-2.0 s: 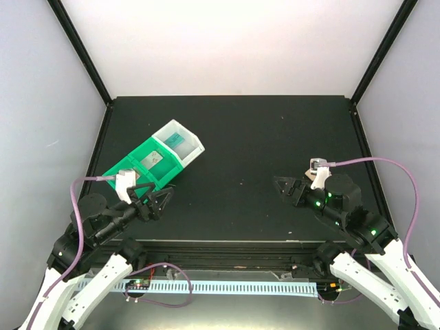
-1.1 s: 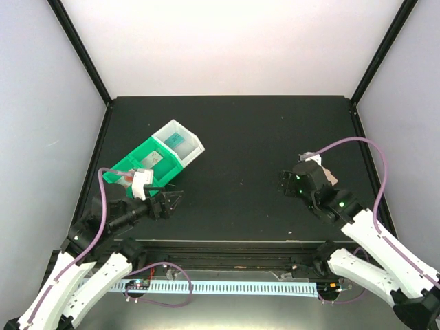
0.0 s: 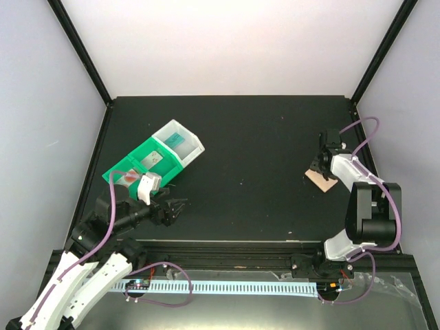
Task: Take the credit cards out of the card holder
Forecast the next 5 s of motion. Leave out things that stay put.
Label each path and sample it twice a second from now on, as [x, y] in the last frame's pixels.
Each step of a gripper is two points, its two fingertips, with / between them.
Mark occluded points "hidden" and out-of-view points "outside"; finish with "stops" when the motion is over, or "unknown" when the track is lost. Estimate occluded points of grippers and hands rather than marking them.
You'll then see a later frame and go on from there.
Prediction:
tan card holder: [322, 177] [322, 177] [319, 176] [304, 175] [282, 180] [259, 190] [256, 195] [255, 195] stops
robot's left gripper: [169, 190]/[187, 201] [168, 190]/[187, 202] [168, 190]/[186, 202] [167, 190]/[186, 201] [166, 189]/[186, 200] [165, 189]/[185, 199] [166, 189]/[186, 198] [173, 194]/[191, 200] [178, 199]/[196, 203] [182, 201]/[198, 205] [185, 207]/[200, 210]
robot's right gripper: [319, 166]/[331, 171] [319, 170]/[329, 175] [316, 169]/[325, 173] [301, 168]/[310, 171] [279, 174]/[288, 175] [251, 187]/[260, 185] [252, 190]/[264, 187] [250, 191]/[264, 188] [249, 207]/[262, 204] [257, 195]/[267, 195] [254, 190]/[266, 190]

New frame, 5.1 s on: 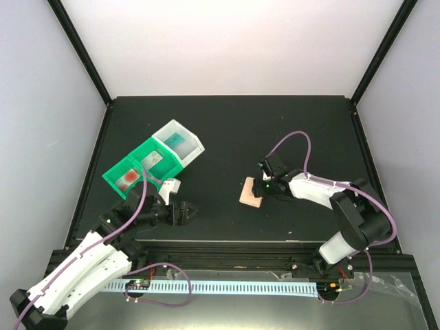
tan card holder: [252, 192] [244, 192] [233, 200] [233, 200] [233, 200] [233, 200] [232, 200] [229, 202] [219, 203] stops
robot's left gripper: [185, 207]/[201, 210] [186, 210]/[201, 211] [187, 210]/[201, 211] [185, 208]/[200, 209] [183, 206]/[197, 208] [182, 206]/[197, 208] [182, 206]/[198, 208] [185, 209]/[199, 210] [189, 213]/[203, 213] [192, 212]/[207, 212] [198, 212]/[212, 213]
robot's right gripper: [253, 190]/[264, 190] [245, 190]/[254, 188] [234, 198]/[242, 195] [232, 194]/[238, 193] [230, 197]/[236, 196] [231, 200]/[237, 198] [235, 199]/[236, 198] [232, 199]/[232, 199] [225, 205]/[225, 205] [233, 206]/[233, 206] [229, 201]/[229, 201]

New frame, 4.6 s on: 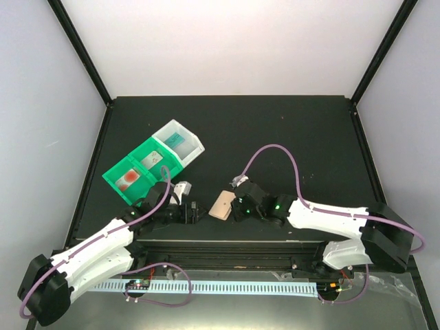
tan card holder: [223, 206] [220, 204] [219, 204] [224, 206] [230, 208] [232, 212] [233, 218] stops
white card with red circles: hidden hidden [217, 204] [219, 205] [221, 207] [223, 211] [225, 216] [225, 219] stops
robot's left gripper: [193, 211]/[208, 211] [199, 213]/[214, 214] [206, 211]/[219, 212] [206, 212]/[217, 213] [209, 214]/[213, 215] [211, 221]/[212, 221] [212, 226]/[213, 225] [211, 230]/[215, 229] [211, 217]/[216, 217] [217, 223]/[220, 223] [217, 225]/[219, 225]
robot's right gripper: [232, 204]/[232, 204] [228, 201]/[228, 201] [222, 196]/[222, 196] [243, 206]/[243, 206] [250, 207]/[251, 207] [247, 205]/[256, 202] [226, 211]/[233, 209] [229, 220]/[234, 218] [233, 219]/[237, 219] [232, 218]/[235, 218] [231, 218]/[234, 218]

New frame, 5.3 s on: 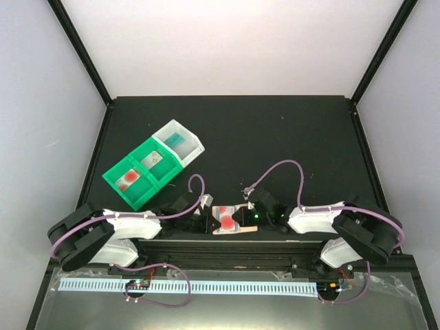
white card with red circles: [227, 219] [228, 219] [229, 219] [229, 219] [230, 220] [231, 220] [232, 220] [233, 220] [237, 217] [242, 212] [243, 207]
robot's left gripper: [218, 225]/[220, 225] [218, 226]/[220, 226] [218, 226]/[220, 226] [218, 226]/[221, 226] [218, 226]/[221, 226] [218, 226]/[221, 226] [218, 226]/[221, 226] [218, 226]/[221, 226] [218, 226]/[221, 226] [218, 226]/[221, 225] [216, 211]/[226, 212]
robot's right gripper: [233, 217]/[234, 217] [234, 216]/[235, 216] [235, 217]/[237, 217] [234, 217]/[235, 217] [236, 218]/[236, 218] [238, 219]/[239, 219] [238, 219]/[239, 219] [237, 220]/[238, 220] [243, 217]/[243, 217] [248, 211]/[248, 211] [249, 206]/[249, 206]

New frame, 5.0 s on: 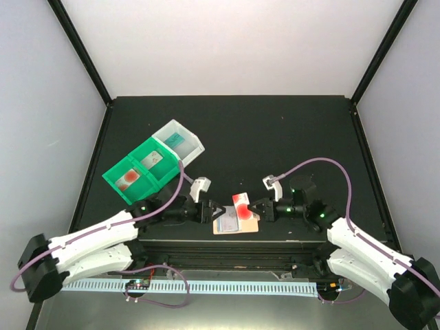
white card with red circles: [243, 207] [236, 220] [233, 231] [231, 233] [223, 223] [196, 198] [162, 182] [143, 175] [133, 173] [131, 176] [132, 177]
robot's left gripper: [216, 209]/[225, 211] [207, 213]/[214, 220] [215, 223]/[218, 228] [218, 226]/[219, 227] [214, 220]/[214, 220] [183, 195]/[183, 195] [155, 187]/[155, 187] [137, 179]/[138, 179] [125, 174]/[125, 173] [123, 177]/[124, 177] [126, 178]/[126, 177]
robot's right gripper: [248, 207]/[248, 207] [244, 218]/[244, 218] [238, 230]/[238, 230] [237, 231]/[237, 231] [235, 225]/[237, 217] [238, 216]/[244, 204] [240, 215]/[246, 203] stops

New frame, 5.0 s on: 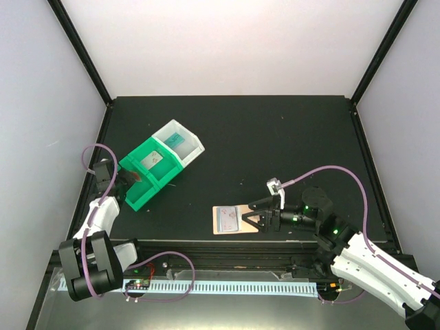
tan card holder: [235, 219] [235, 219] [235, 219] [235, 219] [235, 219] [235, 219] [235, 219] [235, 219] [234, 219] [229, 221] [226, 222]
robot's left gripper: [125, 178]/[126, 177] [123, 179]/[124, 177] [122, 179]/[123, 178] [115, 181]/[123, 173] [116, 175]/[134, 158] [151, 177]/[164, 167] [178, 192]/[190, 188] [187, 206]/[199, 203] [190, 211]/[202, 207] [197, 213]/[208, 208] [203, 217]/[215, 212]
robot's right gripper: [242, 217]/[249, 206] [242, 217]/[249, 206] [242, 217]/[249, 206] [242, 217]/[249, 206] [241, 216]/[250, 208] [241, 214]/[254, 212] [239, 217]/[245, 218] [232, 216]/[238, 216] [233, 221]/[237, 221] [231, 221]/[231, 221] [227, 224]/[227, 224]

